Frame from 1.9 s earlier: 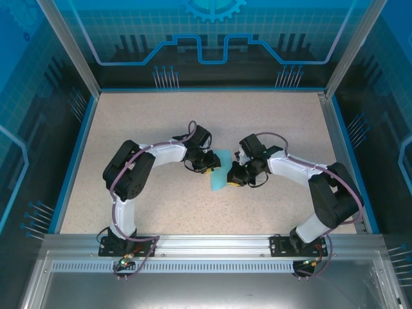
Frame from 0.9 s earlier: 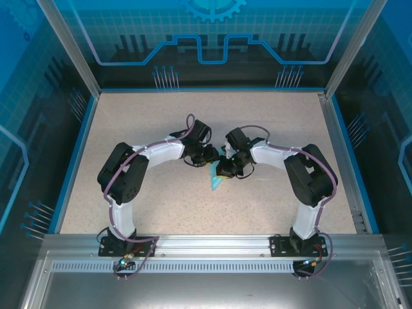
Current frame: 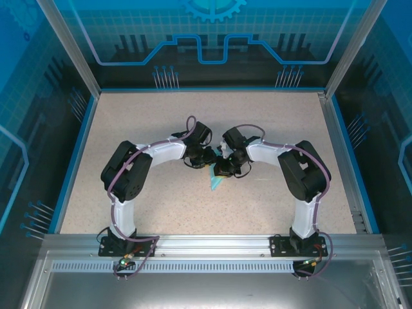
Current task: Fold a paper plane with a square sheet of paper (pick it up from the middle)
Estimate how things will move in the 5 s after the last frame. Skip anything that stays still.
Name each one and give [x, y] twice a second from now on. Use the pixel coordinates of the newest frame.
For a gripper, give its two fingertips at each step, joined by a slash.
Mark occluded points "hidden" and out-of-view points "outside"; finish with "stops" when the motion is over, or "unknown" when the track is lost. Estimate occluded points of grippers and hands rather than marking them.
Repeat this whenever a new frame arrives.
robot's left gripper: [210, 164]/[214, 163] [208, 165]/[213, 163] [207, 164]/[211, 163] [206, 165]/[211, 163] [205, 166]/[209, 164] [198, 165]/[203, 163] [194, 165]/[199, 162] [201, 163]/[205, 161] [210, 169]/[210, 169] stops

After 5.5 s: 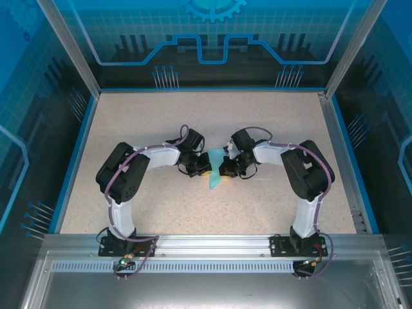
robot's right gripper: [220, 176]/[220, 176] [224, 172]/[224, 172] [228, 167]/[228, 167] [236, 163]/[236, 163] [216, 177]/[216, 177] [215, 186]/[215, 186] [214, 186]/[214, 186] [211, 188]/[211, 188] [210, 188]/[210, 188] [215, 175]/[215, 175] [218, 179]/[218, 179]

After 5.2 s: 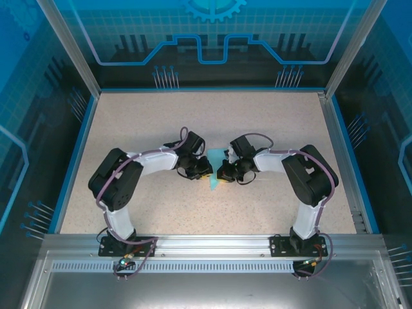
robot's left gripper: [208, 176]/[211, 174] [215, 186]/[215, 186] [213, 188]/[213, 188] [214, 185]/[214, 185] [213, 186]/[213, 186] [213, 186]/[213, 186] [213, 186]/[213, 186] [213, 183]/[214, 183] [213, 175]/[213, 174] [210, 175]/[210, 175] [207, 175]/[209, 174]
robot's right gripper: [218, 179]/[218, 179] [218, 178]/[218, 178] [218, 178]/[218, 178] [219, 178]/[219, 178] [217, 179]/[217, 179] [218, 180]/[218, 180] [234, 166]/[234, 166] [235, 159]/[240, 161] [227, 170]/[234, 173] [223, 169]/[228, 172] [223, 168]/[223, 168]

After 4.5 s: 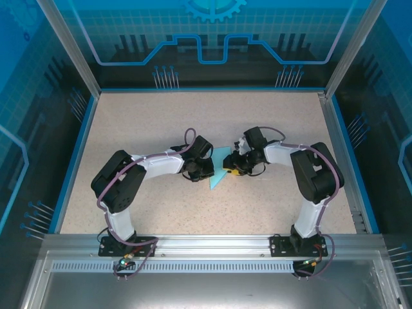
light blue folded paper: [220, 165] [220, 164] [224, 154] [226, 163] [226, 166] [225, 168] [225, 168] [225, 169] [226, 169] [225, 172] [225, 172]
robot's left gripper: [210, 175]/[210, 175] [207, 174]/[209, 173] [198, 165]/[209, 163] [202, 170]/[214, 173] [209, 172]/[218, 177] [213, 175]/[217, 178] [215, 177]/[216, 178] [219, 181]/[220, 181] [221, 179]/[221, 179] [219, 183]/[219, 183] [217, 182]/[217, 182]
robot's right gripper: [223, 169]/[228, 172] [223, 168]/[223, 168] [222, 160]/[222, 160] [221, 164]/[222, 164] [222, 167]/[222, 168] [221, 168]/[221, 168] [221, 161]/[229, 169] [230, 163]/[238, 168] [226, 168]/[232, 171] [223, 171]/[229, 173] [221, 171]/[226, 173]

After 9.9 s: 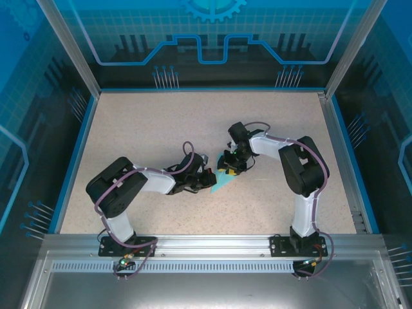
robot's right gripper: [221, 173]/[228, 175] [224, 165]/[231, 168] [222, 168]/[223, 168] [220, 174]/[220, 174] [221, 175]/[221, 175] [219, 174]/[219, 174] [220, 177]/[220, 177] [226, 165]/[226, 165] [218, 171]/[218, 171] [221, 173]/[221, 173] [230, 164]/[230, 164]

